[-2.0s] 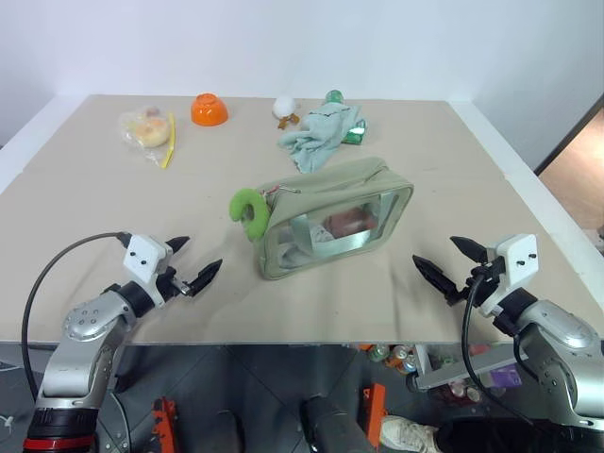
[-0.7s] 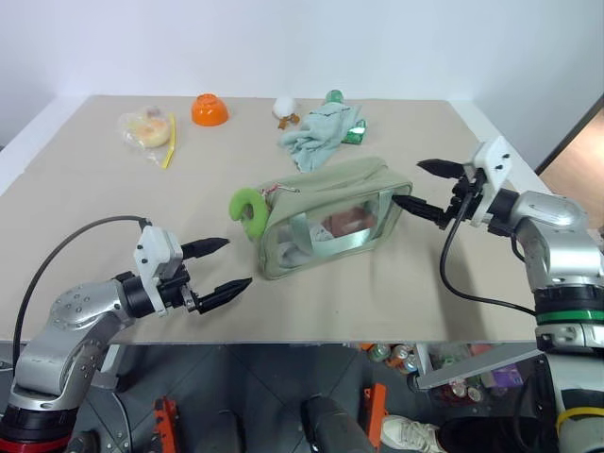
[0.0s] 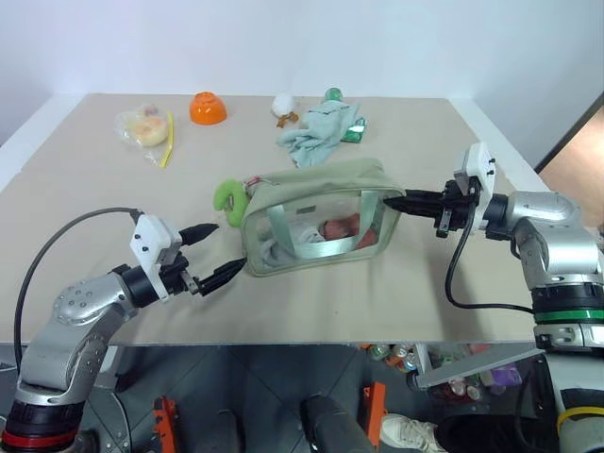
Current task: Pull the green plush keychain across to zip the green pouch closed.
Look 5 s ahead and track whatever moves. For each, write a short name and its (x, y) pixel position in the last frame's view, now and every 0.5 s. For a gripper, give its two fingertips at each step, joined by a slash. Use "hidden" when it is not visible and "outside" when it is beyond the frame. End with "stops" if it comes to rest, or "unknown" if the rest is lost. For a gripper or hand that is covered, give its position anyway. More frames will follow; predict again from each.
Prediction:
green zippered pouch: (322, 217) (320, 229) (324, 235) (328, 237) stops
green plush keychain: (231, 201) (231, 199) (237, 198) (244, 197) (247, 196) (248, 196) (250, 196) (251, 193) (253, 187) (266, 184) (293, 180)
left gripper: (219, 226)/(247, 259) (218, 207)/(246, 238) (216, 200)/(242, 230) (212, 198)/(239, 222) (219, 194)/(246, 221) (230, 194)/(249, 212) (244, 194)/(251, 198) (253, 200)/(257, 202) (257, 202)/(262, 205) (266, 197)/(270, 199) (285, 190)/(289, 193)
right gripper: (391, 193)/(383, 201) (399, 216)/(388, 230) (407, 222)/(391, 249) (407, 202)/(389, 241) (408, 217)/(392, 245) (406, 226)/(396, 241) stops

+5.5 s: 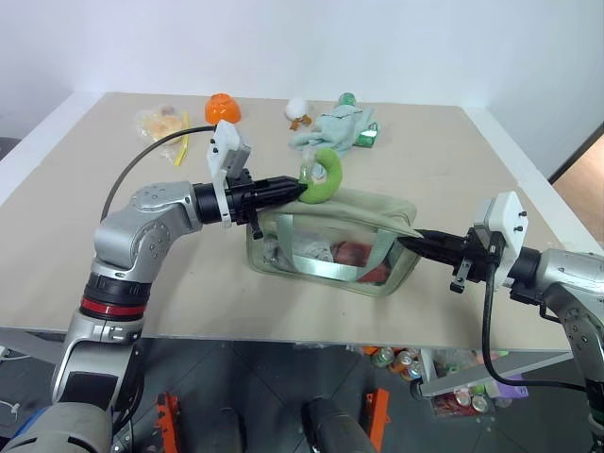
green zippered pouch: (331, 238) (331, 238) (331, 237) (333, 238) (334, 237) (336, 236) (343, 238) stops
left gripper: (304, 182)/(308, 187) (279, 178)/(298, 213) (267, 190)/(290, 225) (269, 206)/(279, 221) (270, 212)/(274, 218) (270, 210)/(275, 215) (275, 212)/(280, 217) (277, 212)/(282, 218) stops
right gripper: (404, 231)/(396, 238) (403, 230)/(396, 238) (403, 227)/(395, 236) (404, 229)/(397, 237) (416, 202)/(405, 216) (450, 116)/(427, 152) (335, 123)/(324, 161) (319, 156)/(314, 192) (322, 173)/(314, 196) (325, 173)/(318, 188) (324, 170)/(320, 180)

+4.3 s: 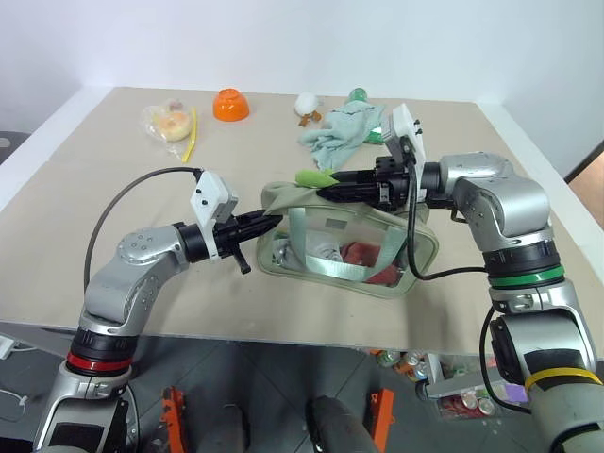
green plush keychain: (320, 178) (322, 178) (321, 179) (322, 180) (322, 177) (325, 174) (380, 162) (450, 179) (486, 211) (449, 268) (429, 282)
left gripper: (278, 212)/(283, 217) (279, 215)/(284, 220) (279, 215)/(284, 220) (279, 216)/(284, 221) (278, 217)/(283, 222) (278, 218)/(283, 223) (276, 216)/(282, 220) (279, 215)/(284, 220) (280, 213)/(285, 218) (273, 208)/(280, 215) (255, 193)/(275, 212)
right gripper: (325, 177)/(316, 193) (325, 167)/(321, 180) (323, 175)/(320, 179) (325, 162)/(319, 181) (323, 168)/(317, 181) (324, 171)/(317, 179) (381, 160)/(373, 169) (454, 173)/(444, 180) (491, 202)/(481, 207) (459, 252)/(447, 255) (466, 226)/(438, 233)

